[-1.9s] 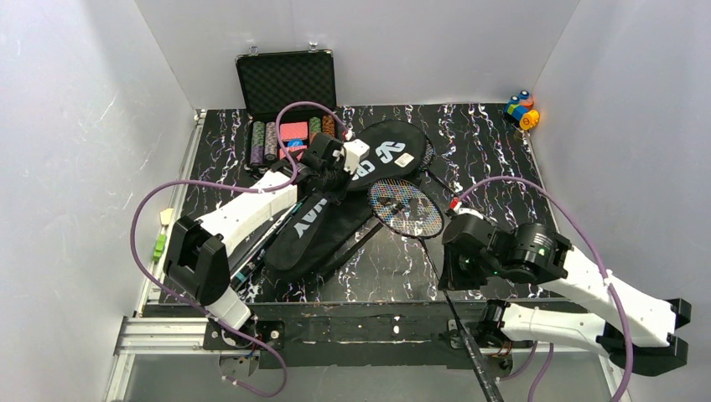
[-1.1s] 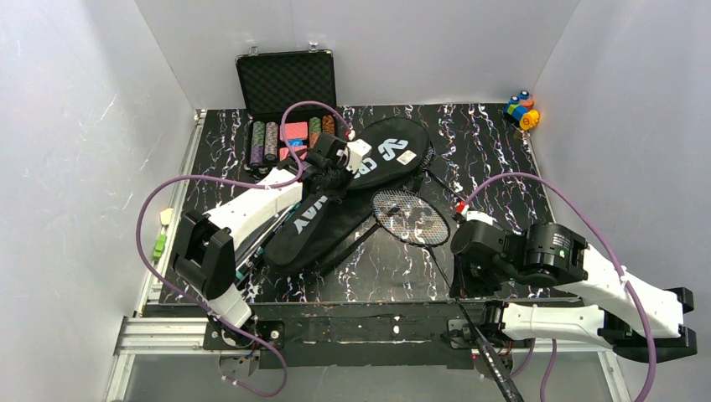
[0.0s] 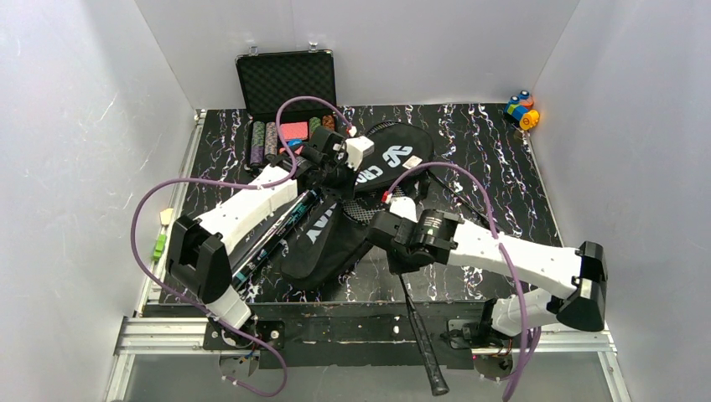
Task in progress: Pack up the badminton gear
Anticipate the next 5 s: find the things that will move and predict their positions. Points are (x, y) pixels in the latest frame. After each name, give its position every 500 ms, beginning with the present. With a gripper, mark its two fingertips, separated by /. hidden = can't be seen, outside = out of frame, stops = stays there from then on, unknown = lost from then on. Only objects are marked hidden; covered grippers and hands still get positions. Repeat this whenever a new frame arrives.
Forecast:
black racket bag: (354, 204) (355, 211) (351, 211) (348, 208) (345, 210) stops
badminton racket with patterned grip: (398, 274) (391, 243) (382, 225) (374, 219) (363, 219) (359, 221) (362, 223) stops
left gripper: (341, 194)/(345, 192) (340, 206)/(345, 204) (339, 215)/(344, 213) (340, 219)/(344, 217) (339, 221)/(344, 219) (337, 221)/(342, 219) stops
right gripper: (397, 272)/(402, 271) (388, 243)/(393, 243) (379, 226)/(385, 226) (371, 221)/(377, 221) (363, 218)/(369, 219) (383, 188)/(391, 194) (426, 156)/(438, 165) (444, 176)/(457, 181) (448, 186)/(461, 191) (447, 192)/(460, 197) (446, 192)/(460, 197)

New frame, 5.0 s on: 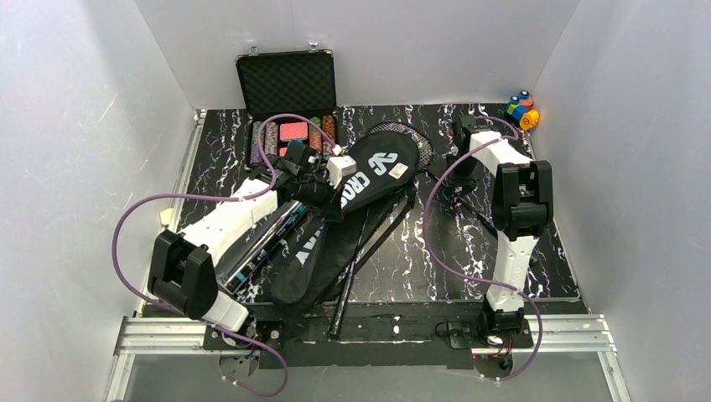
badminton racket with patterned grip: (364, 228) (362, 229) (361, 230) (360, 231) (352, 229) (346, 226) stops
badminton racket with black grip: (442, 184) (440, 186) (441, 192) (442, 195) (442, 195) (443, 197) (446, 203) (447, 212) (430, 259) (412, 289) (382, 291)
left gripper: (333, 219)/(338, 217) (332, 218)/(337, 215) (331, 216)/(335, 214) (329, 215)/(334, 213) (324, 209)/(328, 207) (320, 207)/(324, 204) (318, 207)/(323, 204) (321, 207)/(325, 205) stops
right gripper: (447, 192)/(460, 197) (441, 196)/(455, 195) (442, 203)/(456, 200) (445, 208)/(457, 205) (447, 205)/(454, 203) (446, 204)/(452, 202) (445, 203)/(450, 202) (448, 203)/(453, 204) (429, 250)/(435, 250) (412, 295)/(418, 295) (379, 295)/(385, 294)

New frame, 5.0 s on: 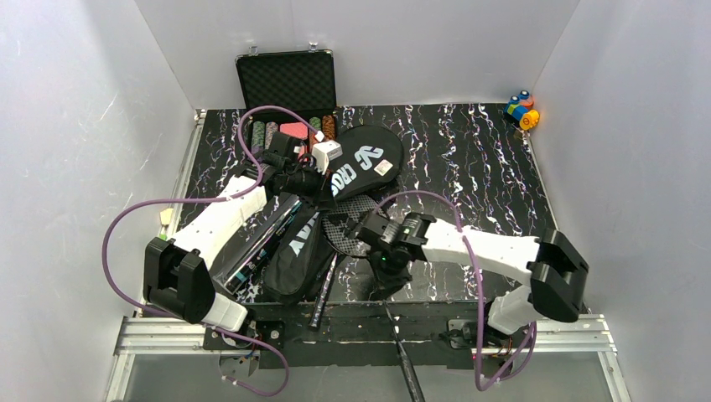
black racket bag: (333, 207) (333, 207) (331, 208) (336, 215) (337, 219) (337, 219) (337, 219) (337, 219) (347, 224) (361, 231) (365, 234)
badminton racket with patterned grip: (348, 222) (346, 223) (341, 223) (352, 226) (350, 227) (348, 228) (348, 229) (348, 229) (352, 231) (358, 233) (362, 235)
badminton racket with black grip: (383, 293) (368, 261) (354, 240) (357, 229) (352, 229) (353, 229) (354, 230) (354, 230) (358, 232) (363, 234) (365, 236)
left gripper: (327, 208)/(331, 205) (326, 207)/(330, 204) (325, 210)/(329, 208) (332, 218)/(336, 216) (332, 227)/(337, 224) (332, 228)/(337, 226) (332, 229)/(337, 227) (332, 229)/(337, 227) (339, 230)/(344, 227) (349, 231)/(353, 229) (361, 239)/(366, 237)
right gripper: (380, 298)/(386, 297) (364, 250)/(369, 250) (352, 234)/(358, 235) (357, 224)/(363, 225) (352, 222)/(358, 223) (365, 212)/(372, 218) (372, 205)/(380, 215) (368, 207)/(375, 214) (376, 204)/(382, 210) (387, 201)/(391, 206) (391, 200)/(395, 205)

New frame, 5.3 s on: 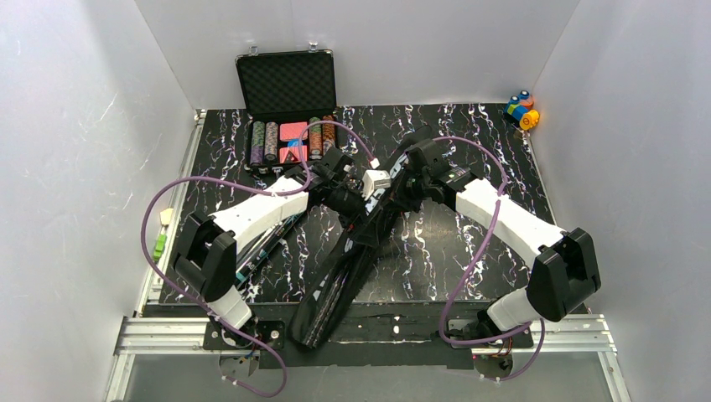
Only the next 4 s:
right gripper: (392, 200)/(397, 204) (392, 200)/(397, 204) (403, 193)/(409, 200) (415, 186)/(422, 196) (429, 182)/(438, 195) (409, 197)/(419, 209) (404, 197)/(412, 205) (426, 184)/(431, 191) (431, 181)/(437, 188)

